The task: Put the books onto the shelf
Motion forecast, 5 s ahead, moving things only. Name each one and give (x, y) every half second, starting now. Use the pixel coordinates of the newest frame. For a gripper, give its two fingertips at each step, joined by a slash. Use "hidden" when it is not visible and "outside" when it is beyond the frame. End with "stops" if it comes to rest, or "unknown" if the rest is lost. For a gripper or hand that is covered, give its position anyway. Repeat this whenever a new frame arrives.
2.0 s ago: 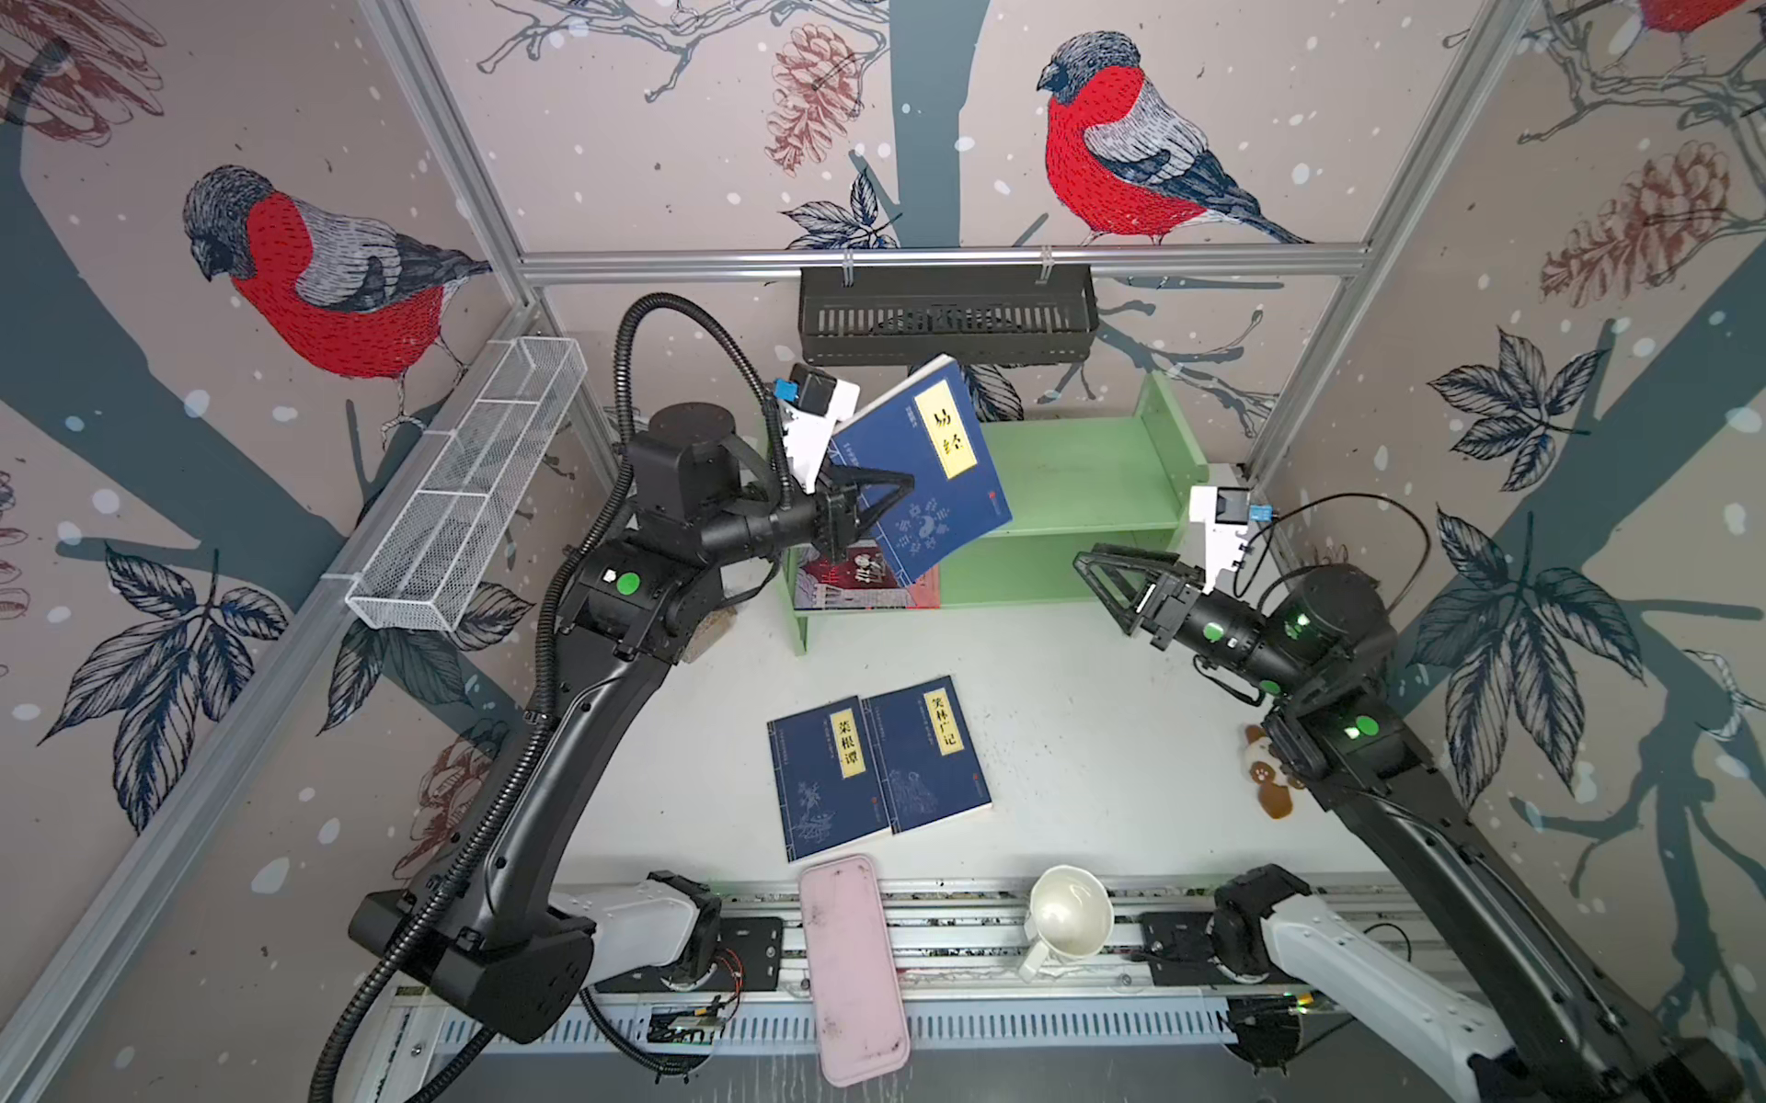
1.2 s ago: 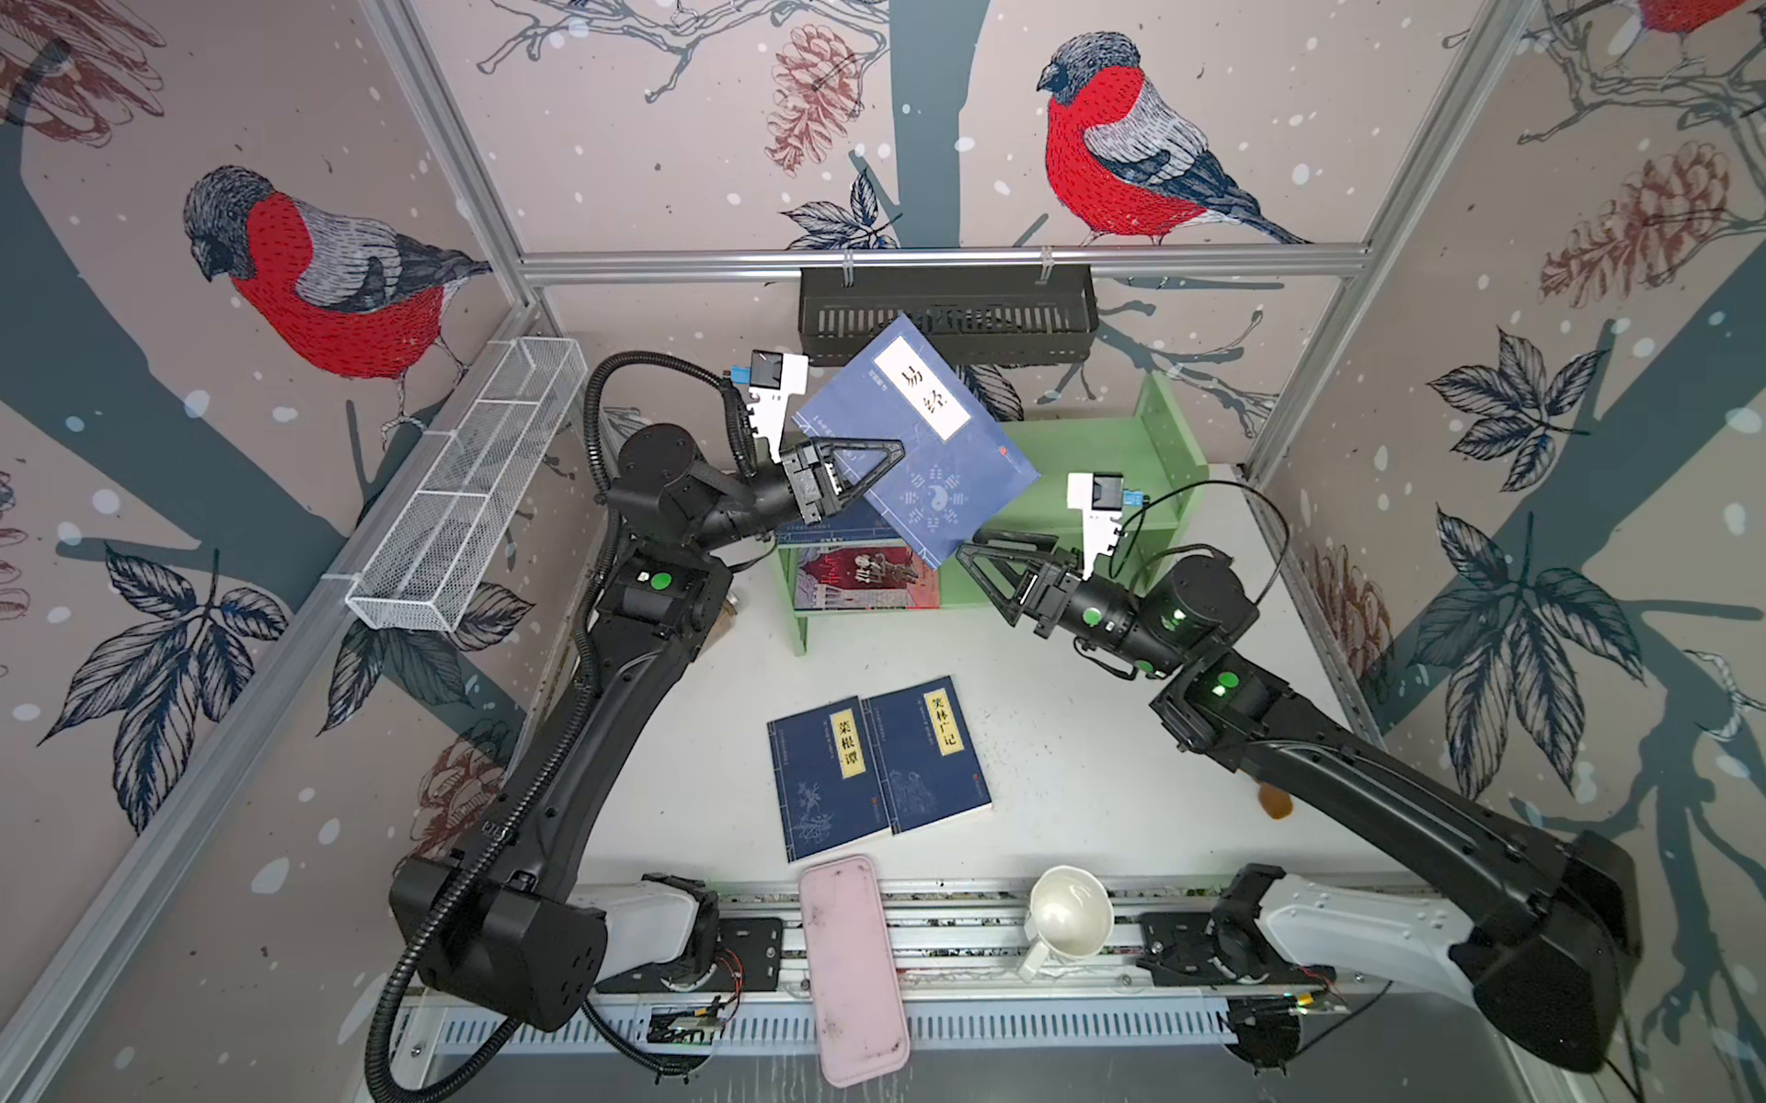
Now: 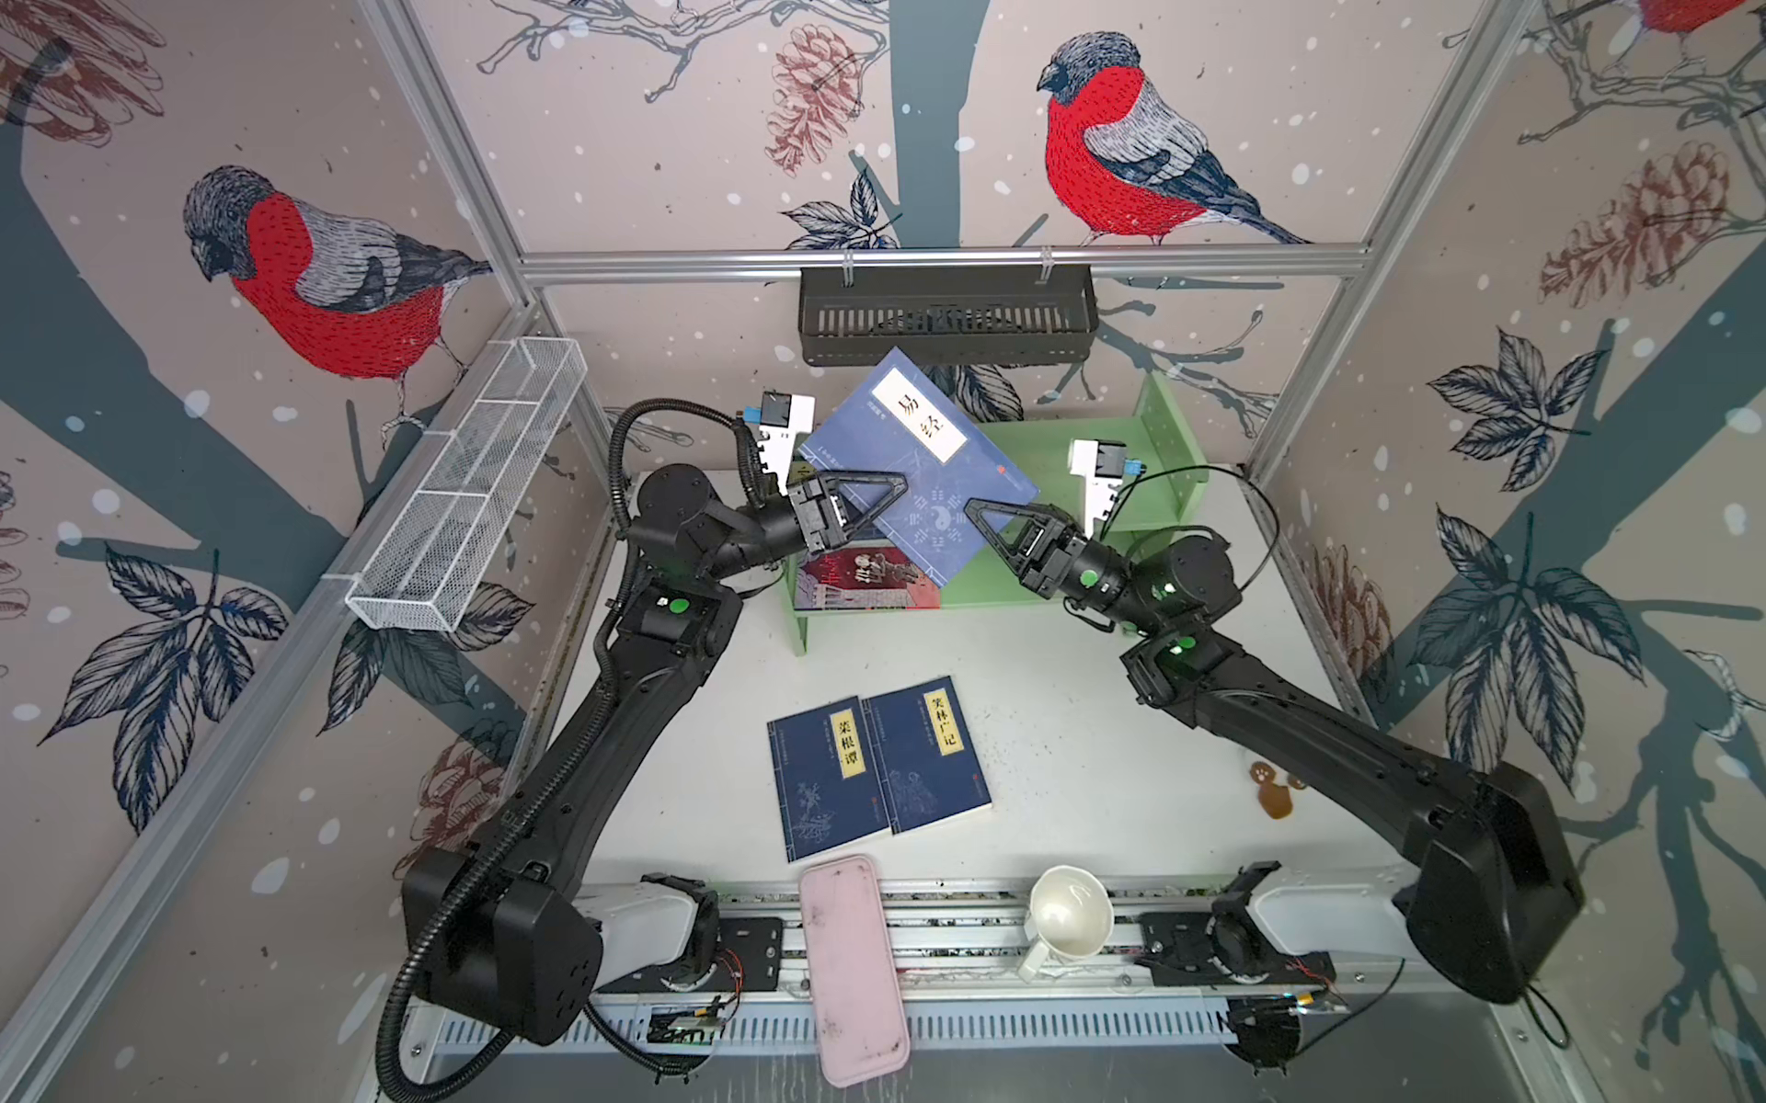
blue book with yellow label: (916, 466) (944, 488) (966, 516) (950, 530) (933, 529) (935, 511) (937, 493) (931, 497) (922, 519) (911, 507) (908, 505)
robot's left gripper: (898, 481)/(903, 481) (888, 498)/(908, 512) (868, 504)/(891, 521) (879, 521)/(889, 533) (881, 528)/(883, 529) (879, 508)/(881, 510) (873, 508)/(874, 509) (845, 490)/(869, 503) (866, 517)/(869, 520) stops
robot's right gripper: (969, 504)/(969, 502) (996, 519)/(996, 517) (1020, 539)/(1020, 536) (1005, 545)/(1005, 543) (982, 540)/(982, 537) (985, 561)/(984, 552) (962, 551)/(962, 550) (979, 530)/(978, 527) (971, 553)/(970, 551) (971, 559)/(970, 555) (964, 542)/(964, 541)

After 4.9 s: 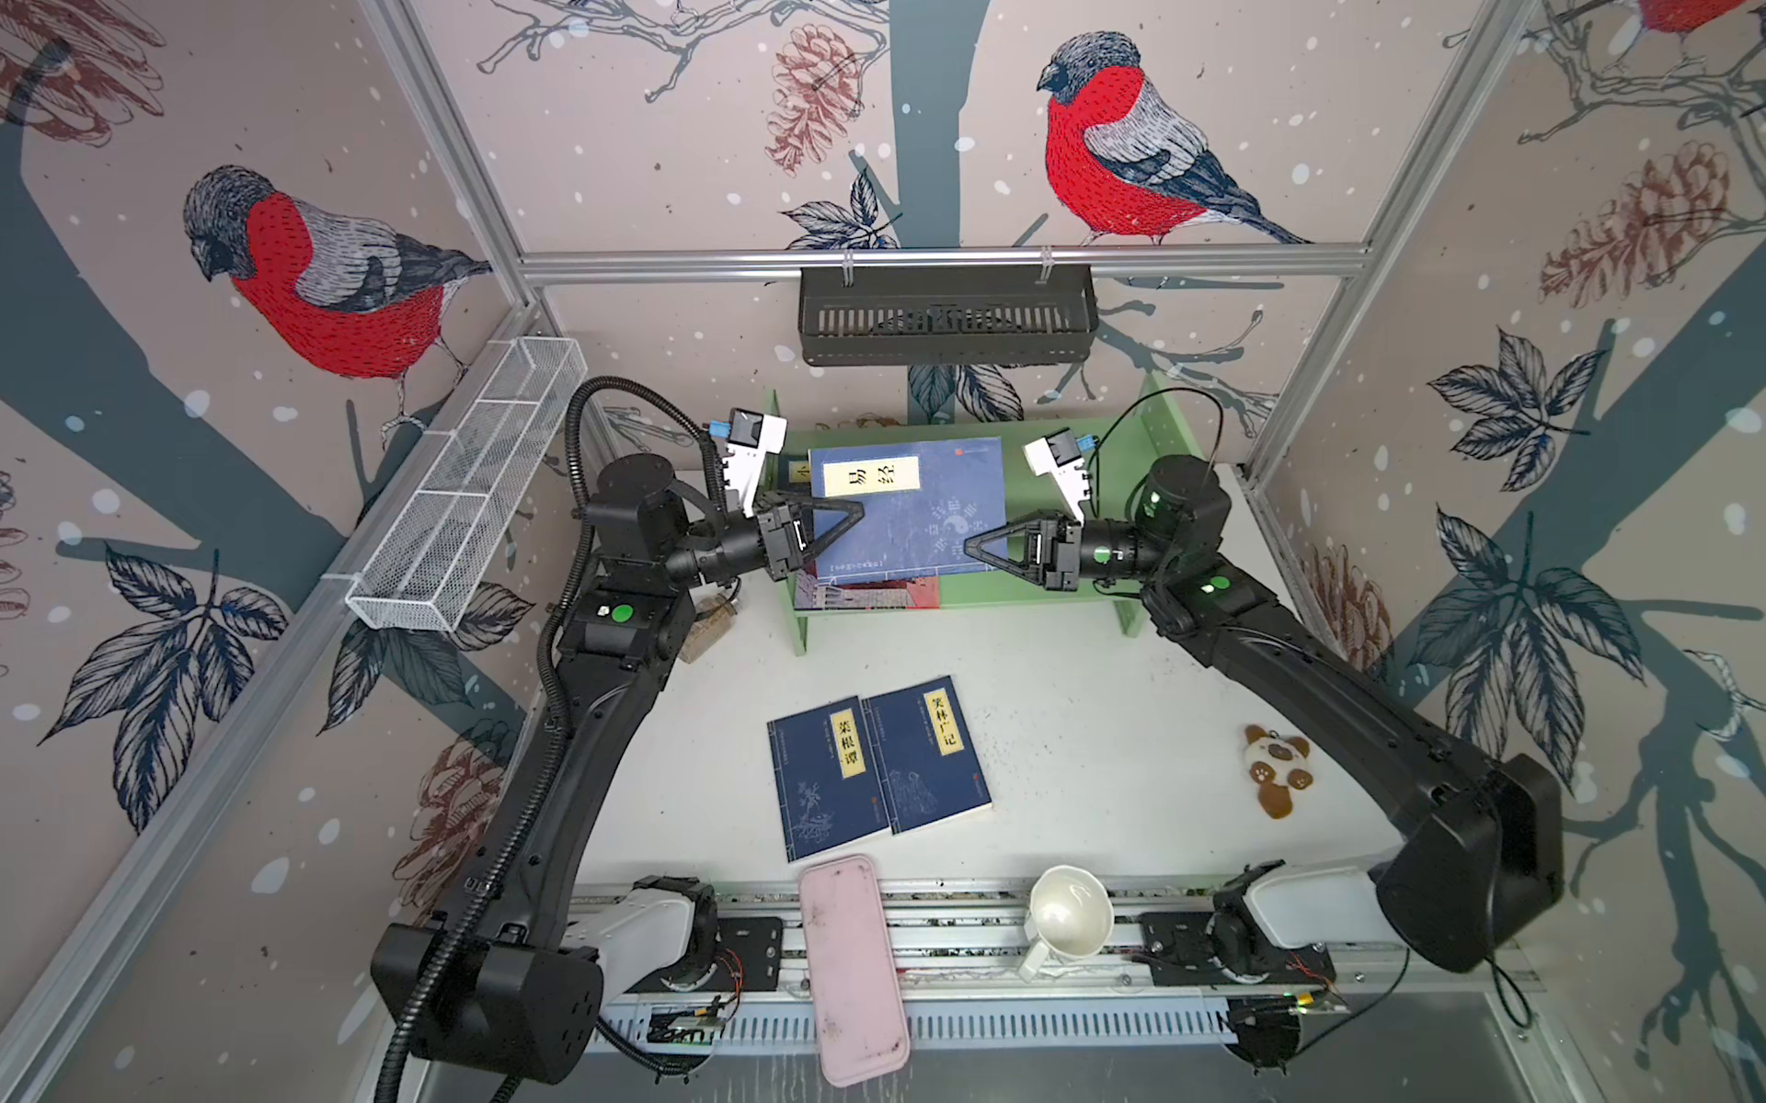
blue book with yellow label: (908, 510) (910, 484) (894, 475) (882, 476) (880, 479) stops
robot's left gripper: (859, 508)/(861, 509) (780, 426)/(824, 438) (768, 439)/(815, 451) (784, 450)/(827, 462) stops
robot's right gripper: (966, 545)/(966, 543) (965, 510)/(966, 509) (939, 497)/(940, 498) (924, 500)/(925, 502) (922, 496)/(929, 504) (919, 495)/(936, 508) (916, 498)/(939, 507) (911, 505)/(940, 509) (927, 502)/(961, 504) (926, 479)/(956, 481) (927, 476)/(945, 477)

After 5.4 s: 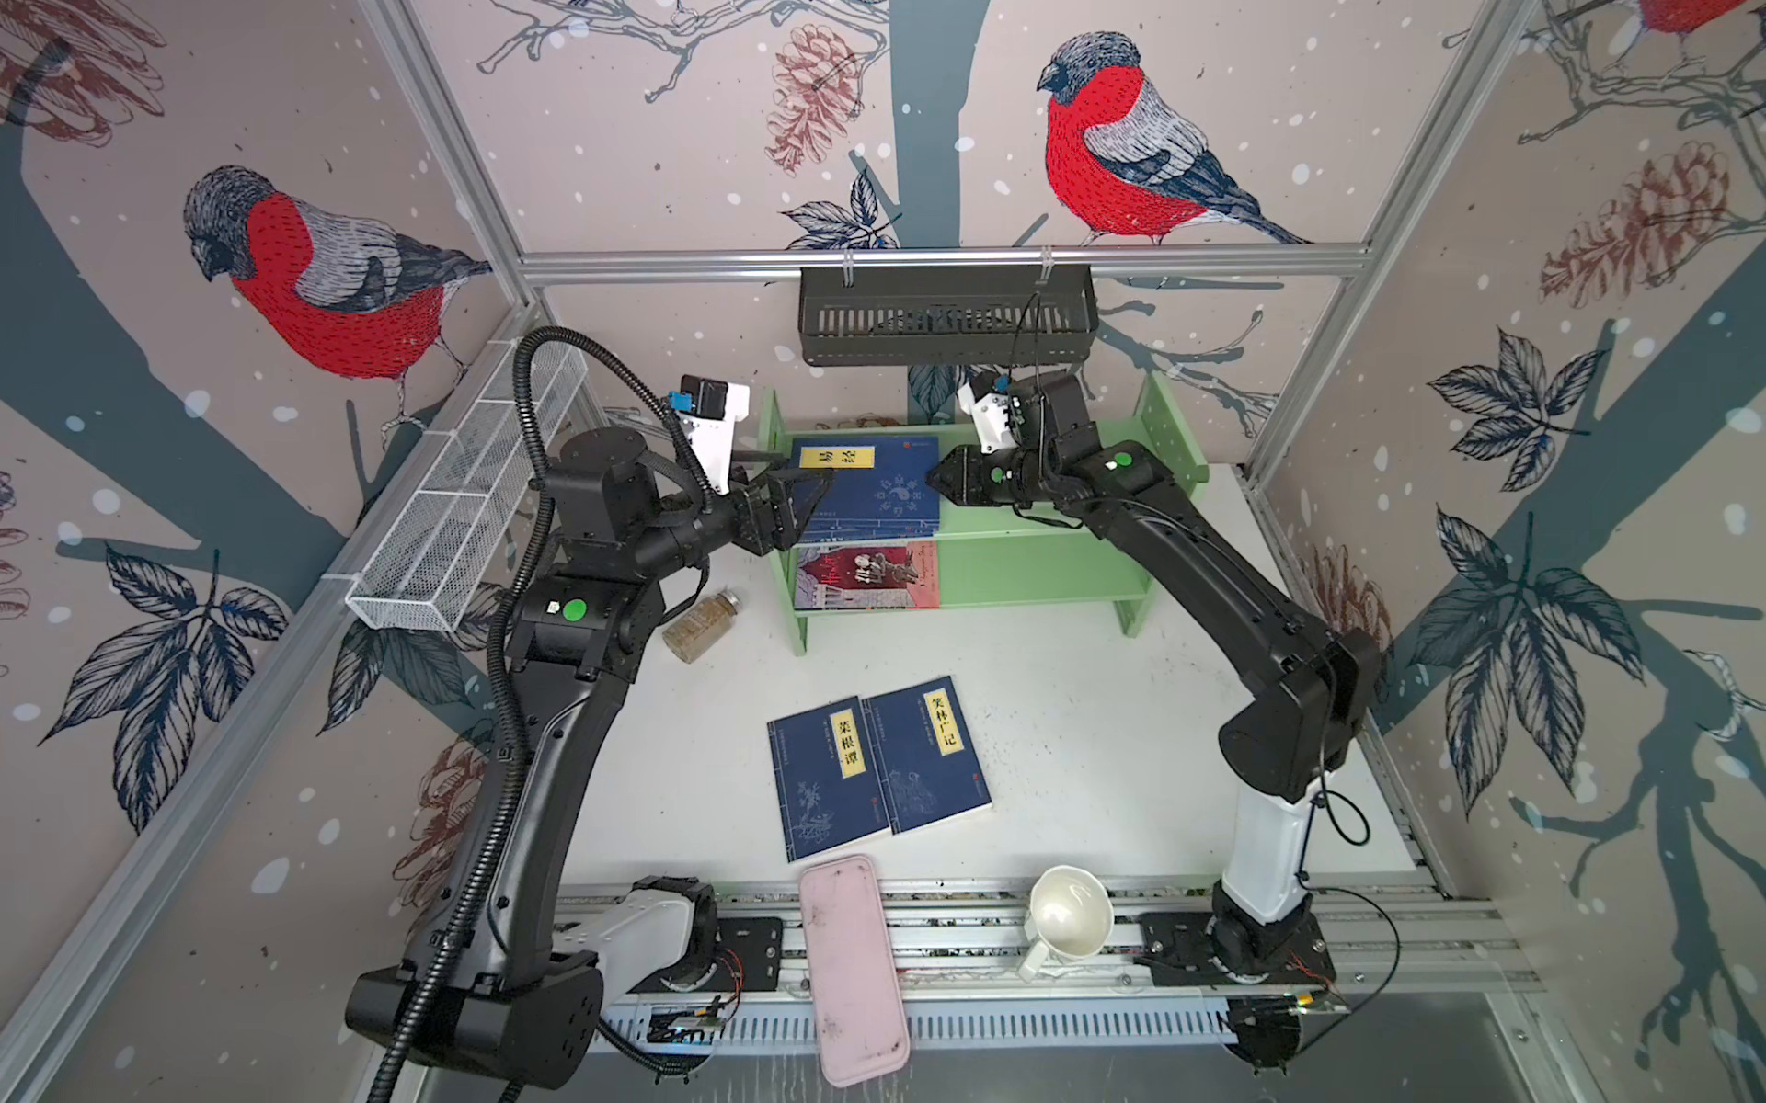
robot's left gripper: (784, 457)/(831, 473) (783, 457)/(831, 473) (781, 456)/(829, 471) (780, 423)/(833, 443) (823, 339)/(883, 370) (874, 336)/(931, 364) (873, 337)/(926, 382) (858, 323)/(898, 374) (852, 305)/(889, 357) (837, 307)/(871, 359) (833, 318)/(866, 370)
robot's right gripper: (926, 478)/(938, 478) (931, 481)/(936, 481) (929, 491)/(951, 491) (928, 474)/(950, 474) (927, 451)/(949, 451) (971, 483)/(996, 482) (1005, 521)/(1030, 519) stops

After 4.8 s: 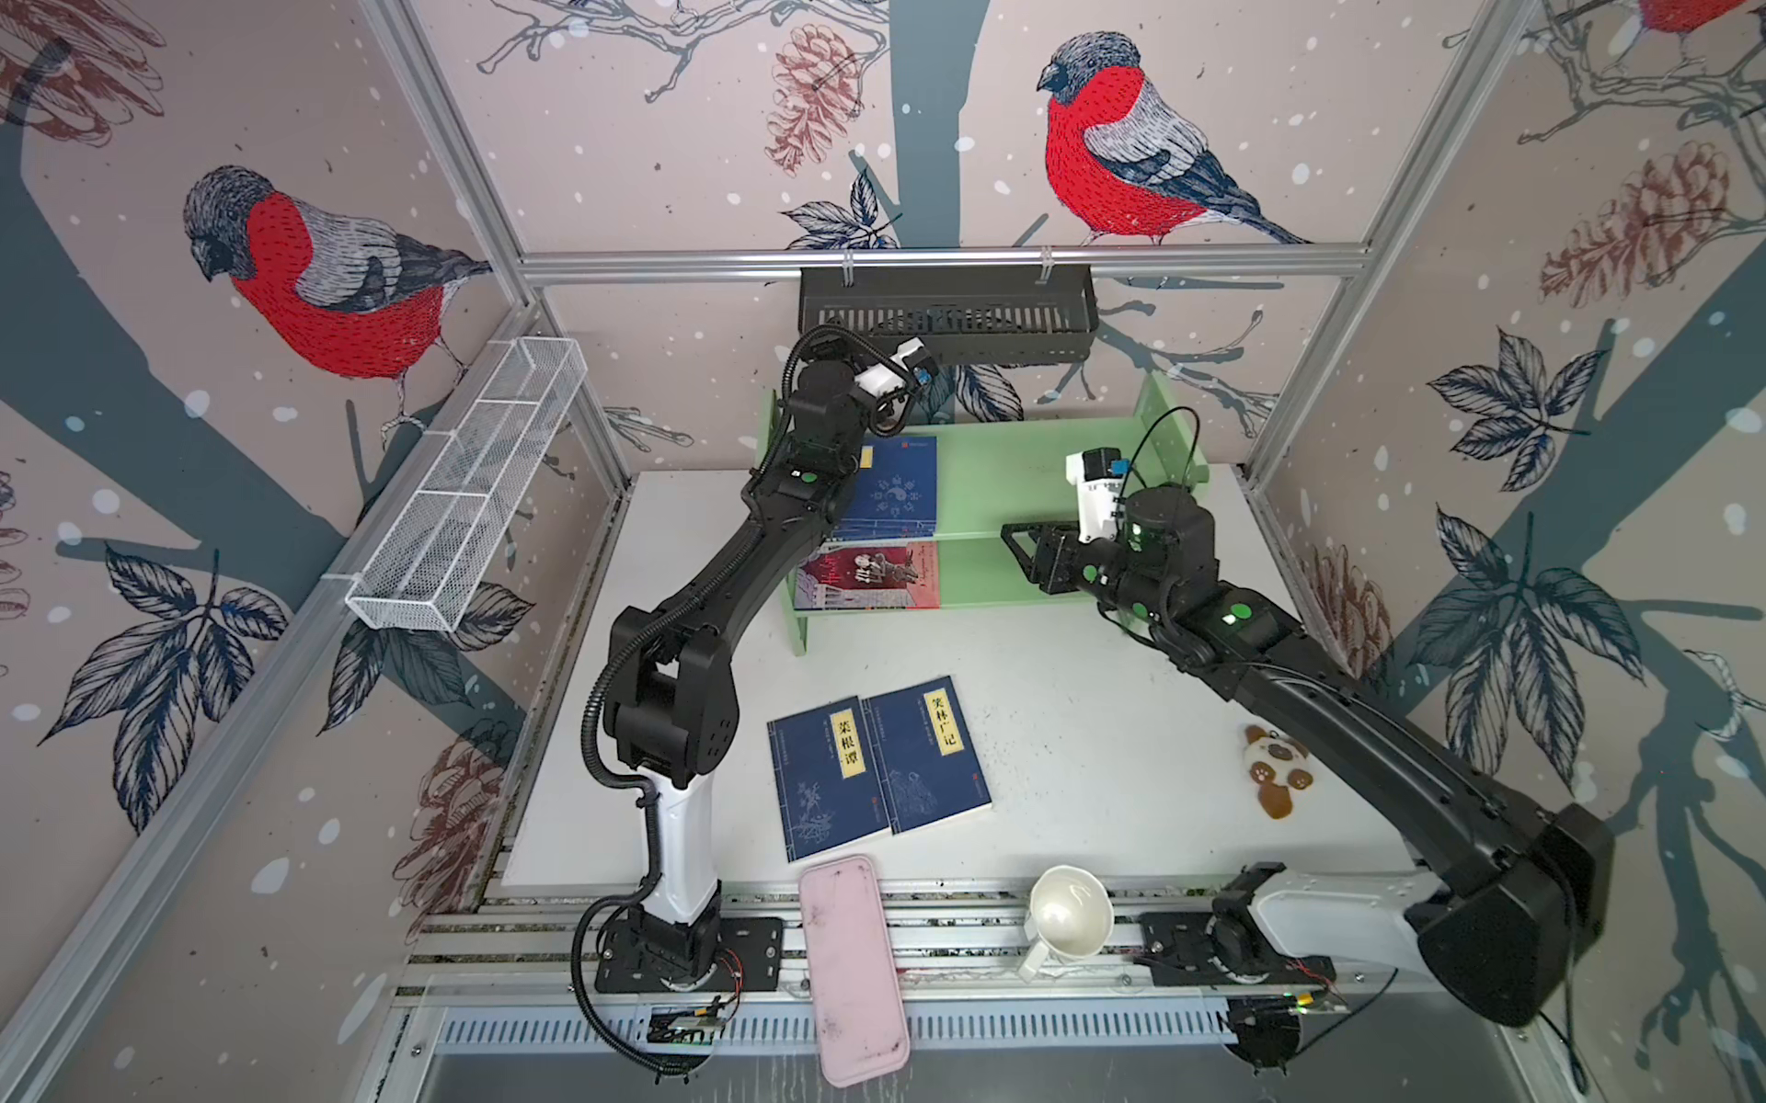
robot's left gripper: (835, 318)/(868, 370) (830, 317)/(864, 369) (829, 327)/(861, 379) (826, 330)/(859, 382) (824, 333)/(857, 384) (823, 334)/(856, 386) (821, 337)/(854, 389) (806, 311)/(845, 366) (729, 237)/(806, 286) (706, 302)/(793, 337) (713, 328)/(797, 355)
robot's right gripper: (1004, 530)/(1029, 529) (1002, 529)/(1027, 528) (1002, 529)/(1026, 528) (1000, 529)/(1025, 528) (999, 529)/(1023, 528) (989, 522)/(1013, 520) (977, 511)/(1000, 510) (954, 503)/(975, 502) (936, 497)/(952, 496) (925, 486)/(939, 484) (921, 486)/(934, 484)

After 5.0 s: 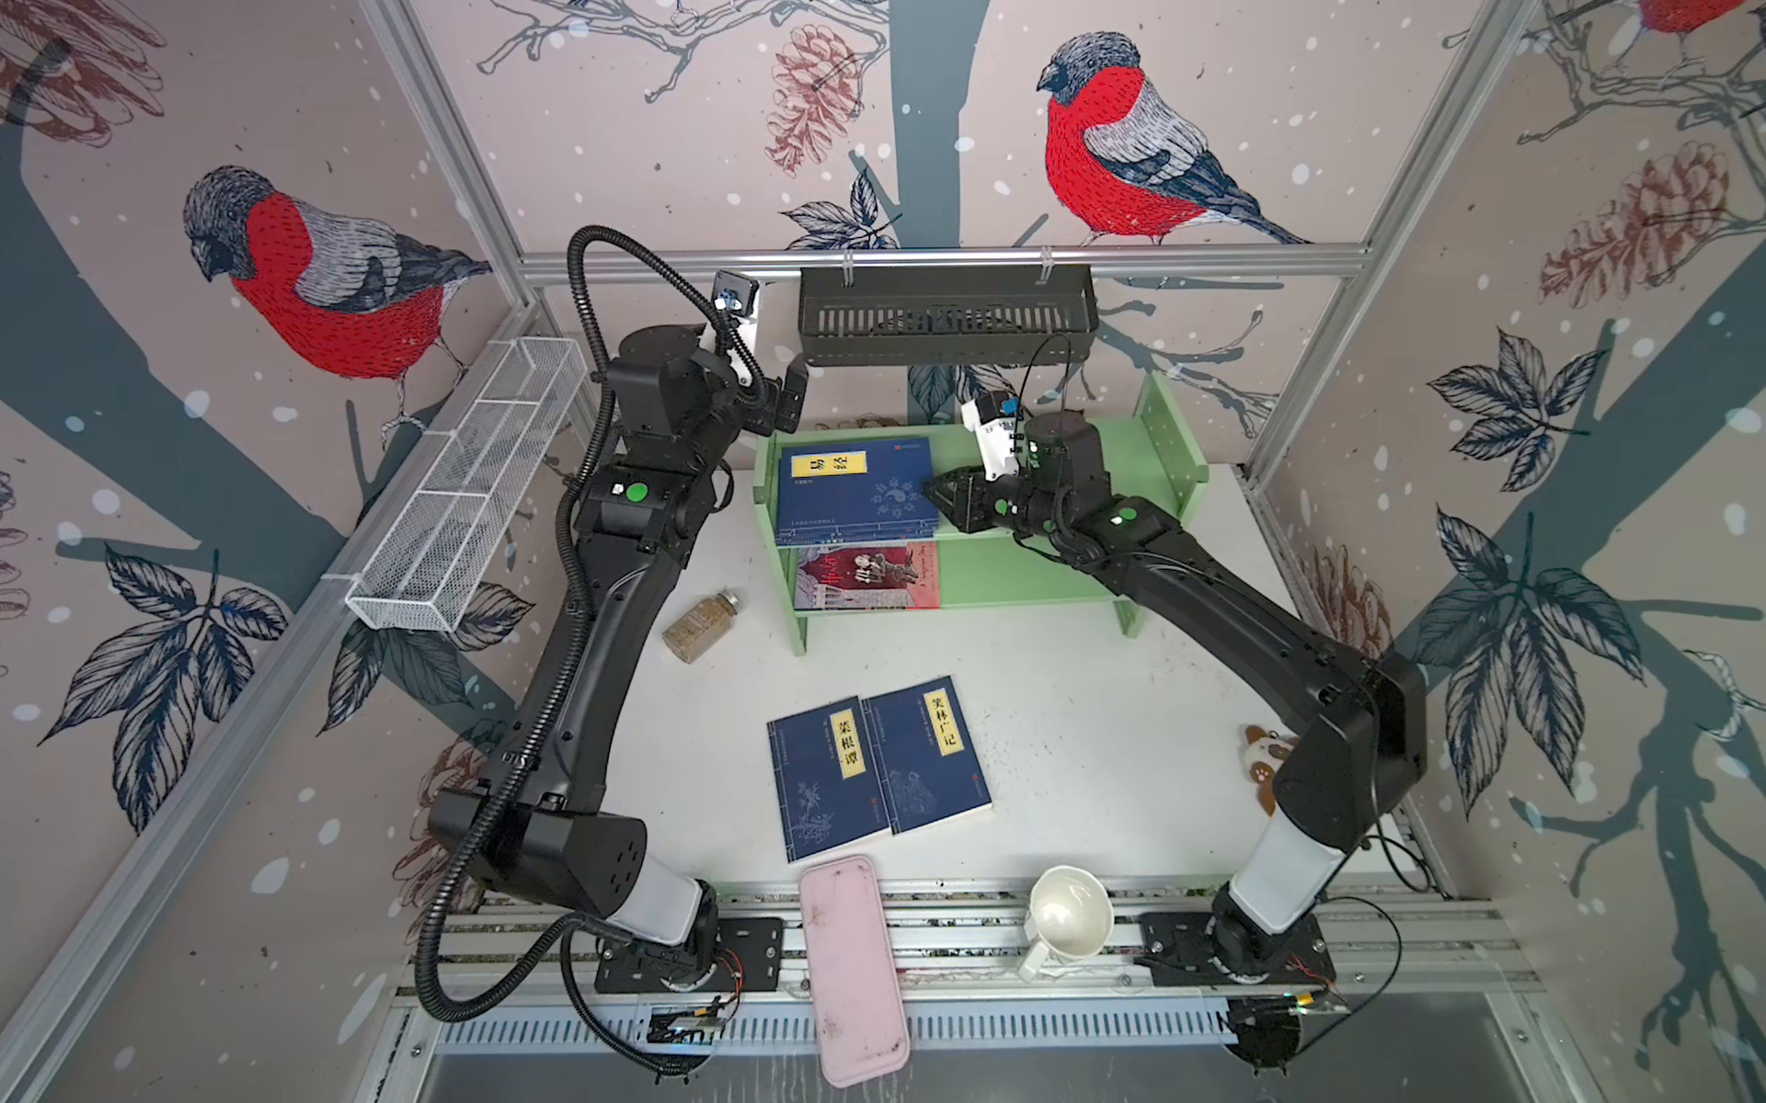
robot's left gripper: (713, 327)/(798, 355) (721, 301)/(804, 333) (794, 307)/(859, 352) (803, 305)/(851, 355) (814, 324)/(850, 377) stops
robot's right gripper: (922, 486)/(934, 484) (917, 483)/(931, 480) (934, 492)/(950, 489) (958, 512)/(974, 509) (960, 514)/(976, 511) (954, 508)/(971, 505) (944, 508)/(961, 505) (929, 505)/(944, 502) stops

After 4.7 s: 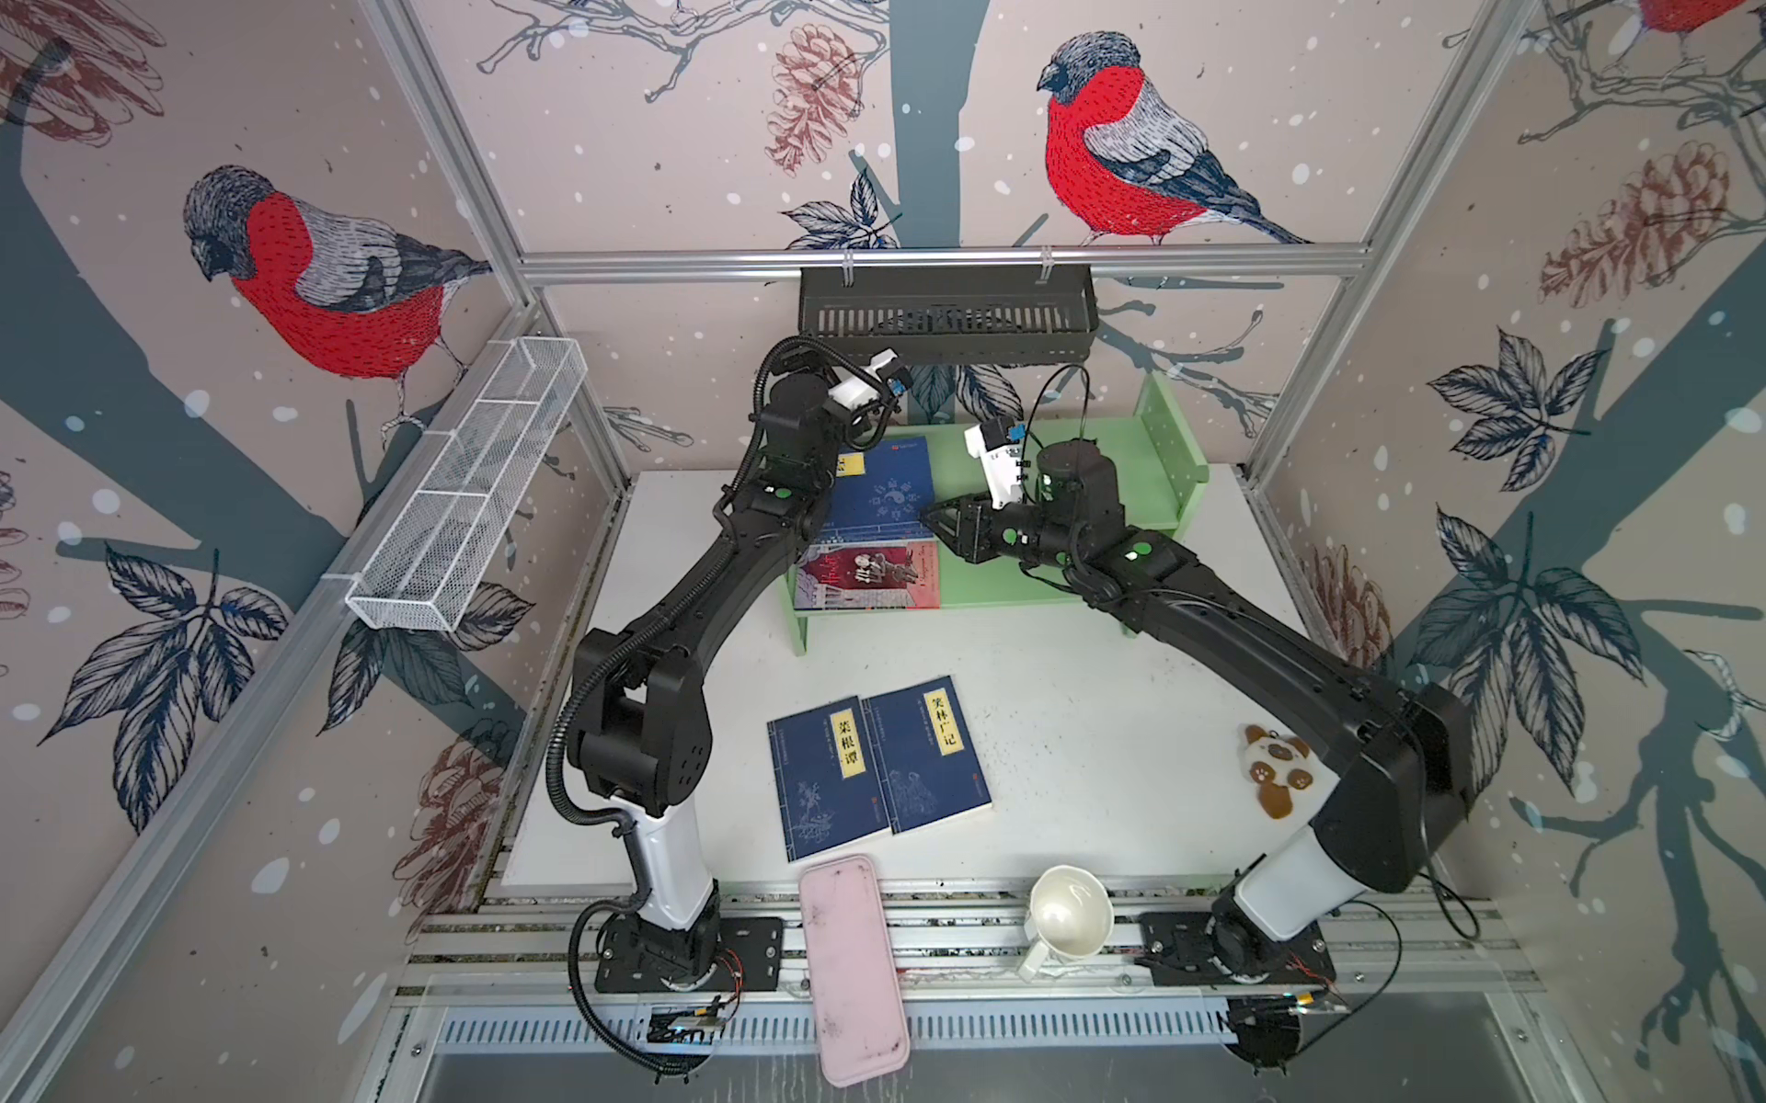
robot's left gripper: (809, 331)/(846, 385) (809, 332)/(846, 386) (809, 332)/(846, 386) (809, 333)/(846, 387) (804, 333)/(841, 387) (803, 337)/(839, 391) (787, 306)/(829, 361) (743, 239)/(811, 290) (728, 239)/(806, 286) (726, 381)/(808, 415) (813, 562)/(871, 590)
robot's right gripper: (919, 513)/(932, 511) (931, 504)/(947, 501) (924, 513)/(937, 511) (921, 516)/(933, 513) (926, 511)/(944, 508) (928, 508)/(946, 505) (929, 505)/(948, 502) (915, 511)/(932, 507) (919, 508)/(937, 504) (1010, 564)/(1028, 558) (995, 707)/(1021, 705)

